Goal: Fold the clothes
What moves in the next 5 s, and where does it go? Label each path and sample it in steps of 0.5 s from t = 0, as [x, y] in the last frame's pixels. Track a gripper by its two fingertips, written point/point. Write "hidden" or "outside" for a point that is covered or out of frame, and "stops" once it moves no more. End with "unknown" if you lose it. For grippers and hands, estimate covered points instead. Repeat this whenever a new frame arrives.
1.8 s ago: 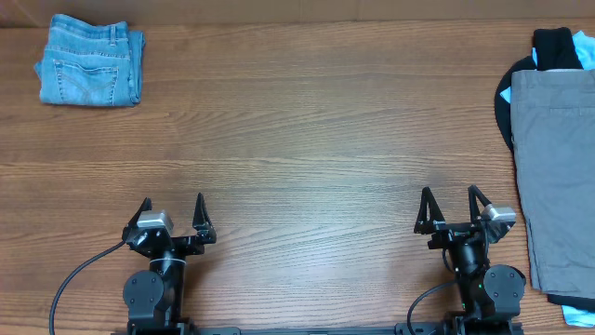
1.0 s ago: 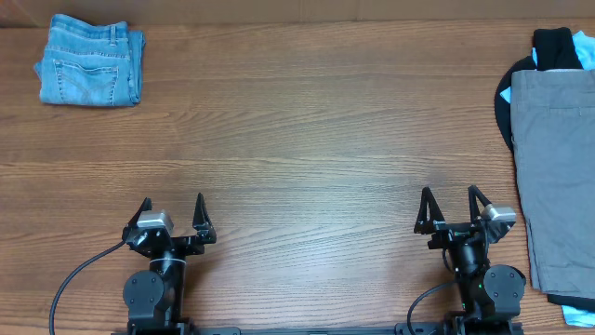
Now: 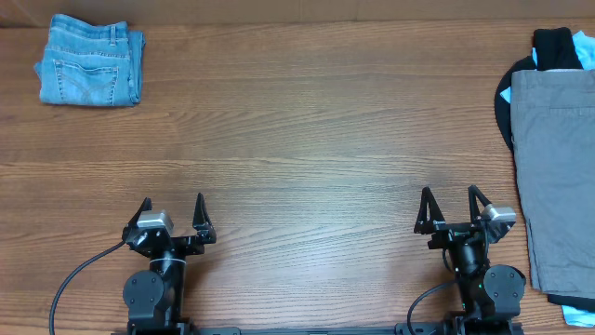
robot's right gripper: [426, 189]/[470, 188] [426, 189]/[470, 188] [426, 189]/[470, 188] [426, 189]/[470, 188] [426, 189]/[470, 188] [425, 189]/[461, 189] [424, 189]/[446, 186] [451, 167]/[490, 164] [452, 84]/[500, 101] [490, 73]/[537, 90] [506, 108]/[554, 112]

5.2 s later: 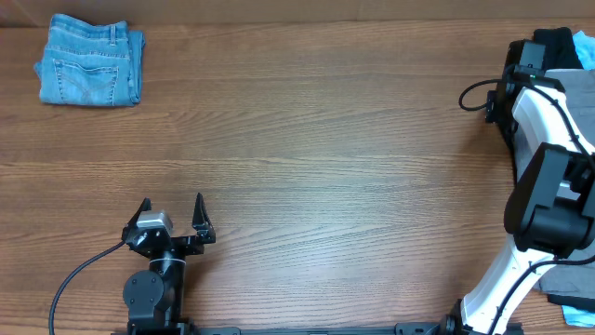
robot's right gripper: [505, 115]/[551, 116] [504, 125]/[545, 124] [511, 123]/[542, 122] [518, 123]/[535, 123] [527, 123]/[527, 123] [511, 123]/[538, 125] [516, 125]/[539, 126] [517, 127]/[541, 130] [517, 128]/[538, 130] [529, 128]/[530, 128] [527, 127]/[530, 128]

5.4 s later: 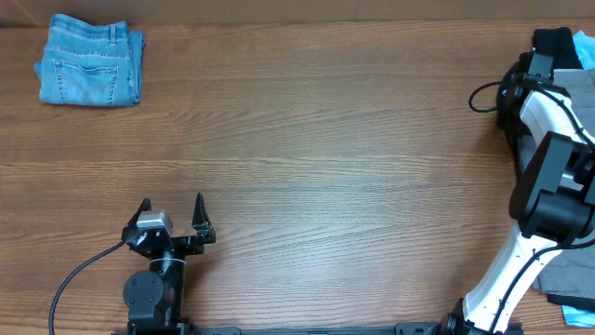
grey shorts: [569, 181] [571, 180] [573, 179] [570, 177] [522, 145] [379, 140] [305, 152] stops
robot's right gripper: [529, 127]/[529, 127] [531, 124]/[532, 125] [541, 111]/[547, 112] [542, 110]/[542, 110] [462, 59]/[462, 59] [283, 107]/[283, 107] [211, 179]/[239, 169] [342, 111]/[390, 120] [362, 171]/[396, 182] [364, 191]/[404, 207] [383, 183]/[422, 202]

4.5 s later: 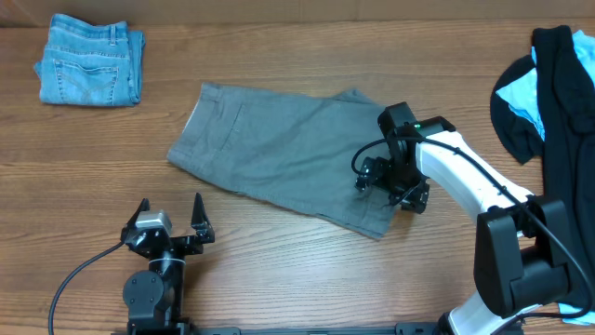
grey shorts: [305, 152] [305, 152] [305, 152] [305, 152] [305, 152] [305, 152] [306, 153] [317, 152] [335, 150] [342, 149] [342, 149]
robot's left gripper: [149, 200]/[198, 195] [149, 200]/[198, 195] [149, 200]/[198, 195] [149, 200]/[198, 195] [149, 200]/[198, 195] [149, 200]/[198, 195] [149, 200]/[198, 195] [149, 200]/[198, 195] [149, 200]/[198, 195] [149, 200]/[198, 195] [158, 191]/[206, 192]
robot's right gripper: [364, 191]/[404, 207] [383, 183]/[422, 202] [390, 188]/[429, 207] [383, 200]/[421, 217] [374, 200]/[410, 217] [366, 206]/[394, 218] [371, 215]/[385, 220] [393, 211]/[394, 212] [425, 156]/[452, 176] [398, 149]/[432, 175] [383, 143]/[417, 168]

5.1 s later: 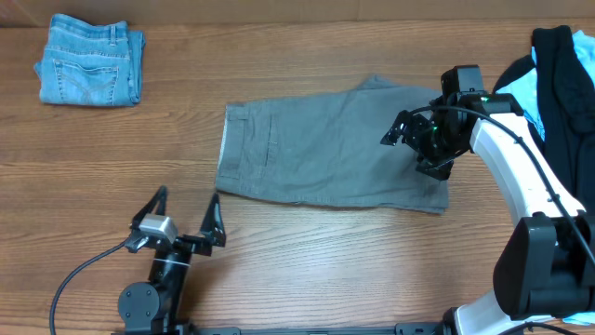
grey shorts: [342, 149] [342, 149] [342, 149] [342, 149] [342, 149] [342, 149] [343, 150] [317, 155] [254, 159] [197, 153] [216, 157]
robot's left gripper: [168, 187]/[216, 193] [174, 181]/[223, 191] [196, 147]/[238, 152] [214, 150]/[248, 146] [207, 166]/[242, 158] [216, 171]/[249, 163] [229, 173]/[239, 170] [203, 183]/[204, 183] [136, 161]/[136, 161] [125, 149]/[125, 149] [199, 145]/[199, 145]

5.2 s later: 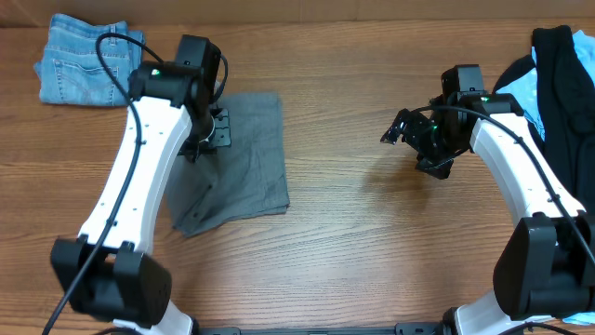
robot's left gripper: [207, 147]/[208, 147] [230, 152]/[241, 152] [244, 155]/[263, 155] [266, 165]/[269, 165] [274, 183]/[276, 182] [277, 200]/[277, 200] [237, 170]/[280, 164] [165, 175]/[205, 157] [160, 177]/[194, 159] [171, 174]/[201, 157] [187, 155]/[187, 155]

